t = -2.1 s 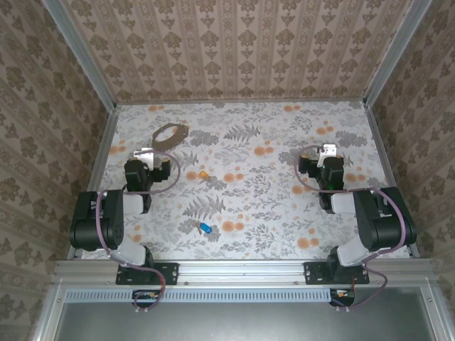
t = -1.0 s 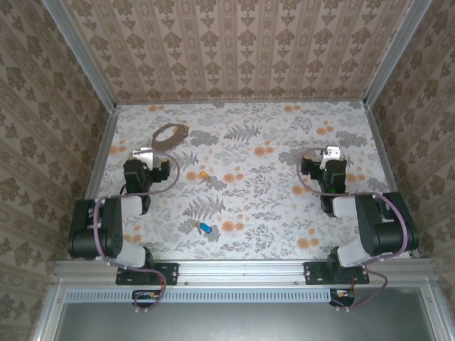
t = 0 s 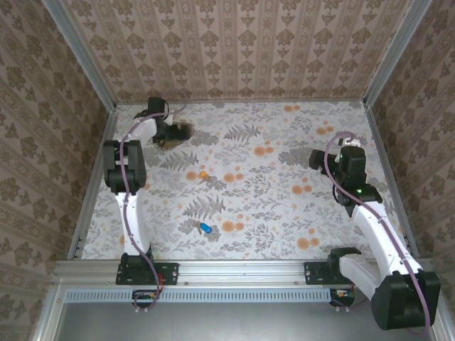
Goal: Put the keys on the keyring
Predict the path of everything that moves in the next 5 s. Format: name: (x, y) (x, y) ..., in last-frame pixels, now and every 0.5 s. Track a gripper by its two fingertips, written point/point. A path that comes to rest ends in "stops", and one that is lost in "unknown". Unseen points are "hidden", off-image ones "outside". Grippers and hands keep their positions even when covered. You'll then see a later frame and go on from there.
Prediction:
metal keyring plate with rings: (173, 136) (190, 140) (236, 164) (253, 189) (257, 197) stops
robot's left gripper: (165, 139)/(186, 137) (188, 144)/(207, 143) (247, 166)/(265, 174) (263, 198)/(280, 212) (249, 171)/(267, 184) (197, 165)/(209, 165) (207, 171)/(217, 171) (206, 175)/(213, 174) (208, 183)/(210, 183) (206, 182)/(212, 180) (200, 176)/(210, 173)
robot's right gripper: (318, 153)/(343, 160) (316, 154)/(341, 162) (315, 155)/(338, 166) (315, 158)/(337, 169) (311, 158)/(332, 168) (301, 159)/(321, 167) (299, 159)/(320, 166) (299, 159)/(321, 166) (300, 160)/(322, 167) (298, 160)/(319, 167) (296, 161)/(317, 168)

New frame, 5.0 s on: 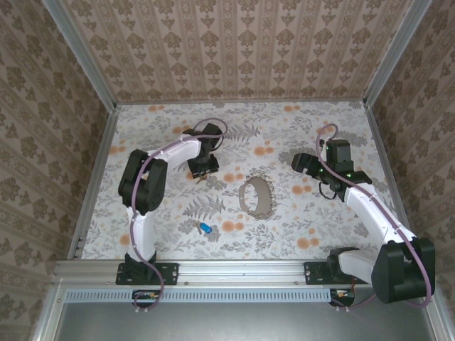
key with yellow tag: (202, 178) (204, 178) (208, 180) (208, 180) (208, 180) (216, 176) (226, 181) (234, 191) (239, 195) (243, 194) (245, 193)
robot's left gripper: (200, 176)/(210, 173) (206, 177)/(209, 176) (207, 178)/(207, 178) (206, 178)/(207, 178) (206, 179)/(208, 179) (211, 177)/(211, 177) (225, 167)/(225, 167) (232, 185)/(232, 185) (240, 194)/(240, 194) (243, 192)/(243, 192) (245, 191)/(245, 191)
robot's right gripper: (296, 161)/(317, 168) (296, 161)/(316, 167) (296, 160)/(316, 166) (295, 160)/(315, 166) (295, 159)/(315, 165) (290, 159)/(308, 163) (257, 193)/(265, 171) (247, 198)/(247, 183) (244, 199)/(244, 191) stops

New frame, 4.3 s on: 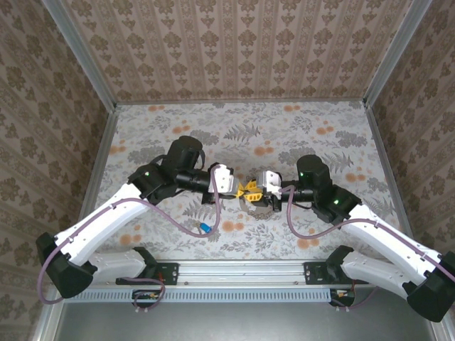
key with yellow tag: (242, 195) (244, 193) (246, 192) (246, 191) (260, 187) (283, 181) (297, 177) (301, 176) (299, 175) (295, 177) (289, 181)
robot's left gripper: (243, 192)/(243, 192) (244, 191)/(244, 191) (245, 190)/(245, 190) (245, 189)/(245, 189) (237, 164)/(240, 182) (241, 182)/(244, 196) (252, 195)/(251, 207) (246, 208)/(246, 217) (249, 212)/(249, 217) (245, 210)/(245, 210) (237, 206)/(237, 215)
robot's right gripper: (244, 196)/(244, 191) (245, 193)/(245, 192) (247, 195)/(248, 188) (246, 191)/(246, 189) (255, 183)/(255, 183) (286, 174)/(286, 174) (300, 175)/(301, 175) (302, 172)/(302, 172) (302, 170)/(302, 170) (300, 173)/(300, 172) (284, 183)/(284, 183)

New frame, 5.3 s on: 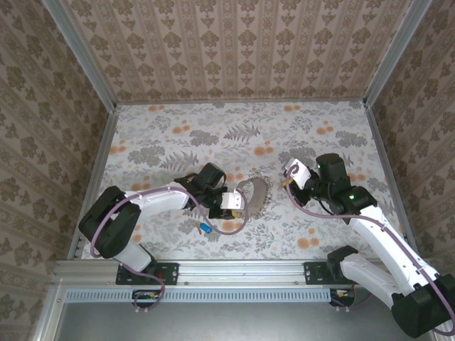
metal keyring plate with rings: (253, 197) (253, 197) (253, 197) (253, 197) (253, 197) (253, 196) (236, 205) (236, 208) (235, 207) (234, 205) (226, 200)
key with yellow tag: (284, 184) (288, 180) (291, 177) (292, 176) (292, 177) (288, 179) (272, 189) (261, 201) stops
robot's left gripper: (237, 208)/(236, 215) (238, 208)/(238, 218) (241, 206)/(247, 215) (231, 218)/(240, 223) (236, 216)/(241, 218) (239, 213)/(239, 213) (236, 198)/(236, 198) (234, 202)/(234, 202) (236, 200)/(236, 200) (236, 196)/(236, 196) (223, 185)/(223, 185)
robot's right gripper: (284, 183)/(284, 183) (285, 183)/(285, 182) (293, 175)/(294, 175) (290, 176)/(291, 175) (290, 176)/(290, 175) (289, 176)/(289, 176) (272, 187)/(272, 186) (261, 200)/(261, 199) (259, 201)/(259, 200) (258, 200)/(258, 199) (271, 205)/(271, 204)

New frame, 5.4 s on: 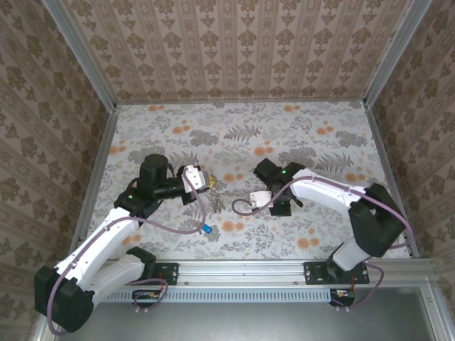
metal keyring plate with rings: (216, 195) (214, 195) (218, 199) (226, 201) (232, 203) (232, 200) (232, 200) (234, 196) (232, 199) (232, 197) (234, 194)
robot's left gripper: (213, 181)/(213, 181) (209, 181)/(209, 181) (218, 191)/(218, 191) (227, 195)/(227, 195) (229, 195)/(229, 195) (231, 193)/(231, 193) (228, 185)/(229, 192) (230, 181)/(231, 188) (231, 181)/(232, 185) (232, 185)/(232, 185) (230, 185)/(230, 185)
robot's right gripper: (275, 210)/(275, 209) (263, 208)/(263, 206) (258, 203)/(259, 192) (237, 197)/(238, 186) (233, 199)/(233, 191) (233, 195)/(233, 193) (237, 190)/(237, 189) (235, 184)/(235, 184) (235, 184)/(235, 184) (236, 186)/(236, 185) (243, 194)/(244, 183)

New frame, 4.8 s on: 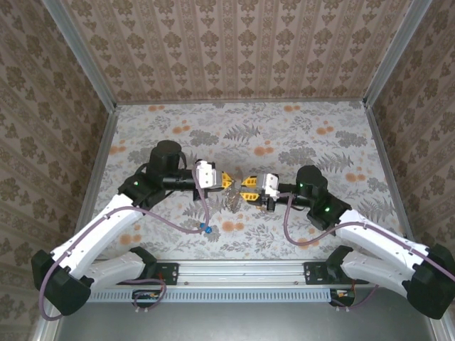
robot's left gripper: (230, 182)/(230, 182) (231, 189)/(231, 189) (231, 189)/(231, 189) (231, 190)/(231, 190) (230, 189)/(230, 189) (227, 175)/(228, 189) (233, 170)/(234, 181) stops
robot's right gripper: (240, 193)/(242, 185) (240, 192)/(241, 184) (237, 196)/(237, 188) (234, 191)/(234, 186) (233, 188)/(233, 188) (243, 179)/(243, 178) (241, 176)/(242, 175) (240, 174)/(241, 173) (238, 175)/(238, 174) stops

